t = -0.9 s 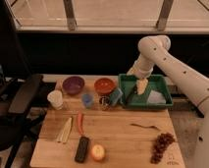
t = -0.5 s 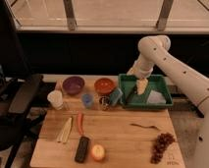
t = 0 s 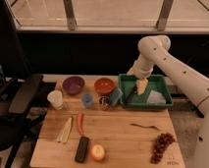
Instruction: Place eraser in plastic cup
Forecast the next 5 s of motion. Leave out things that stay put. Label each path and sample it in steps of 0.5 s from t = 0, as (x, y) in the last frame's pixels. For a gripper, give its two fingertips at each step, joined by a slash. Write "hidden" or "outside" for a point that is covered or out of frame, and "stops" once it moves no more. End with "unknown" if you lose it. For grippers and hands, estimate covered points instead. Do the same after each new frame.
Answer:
robot's right gripper: (138, 94)/(128, 77) (138, 94)/(128, 77) (138, 94)/(128, 77) (138, 95)/(125, 79) (123, 104)/(106, 90) (120, 107)/(101, 94) (115, 111)/(96, 99) (98, 126)/(78, 115) (92, 139)/(72, 127) (91, 140)/(71, 128) (91, 142)/(71, 131)

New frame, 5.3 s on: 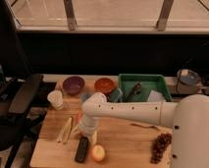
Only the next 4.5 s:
black eraser: (82, 150) (82, 149) (88, 136) (94, 120) (94, 108) (94, 104) (91, 94) (88, 93) (84, 94) (84, 94)
robot's right gripper: (91, 146)/(72, 136) (88, 148)/(77, 142) (89, 138)/(88, 137) (97, 115)/(96, 114) (98, 105)/(97, 104) (97, 101)/(96, 100) (95, 92)/(94, 91) (93, 94)/(87, 88) (91, 97)/(81, 86) (93, 99)/(83, 87)

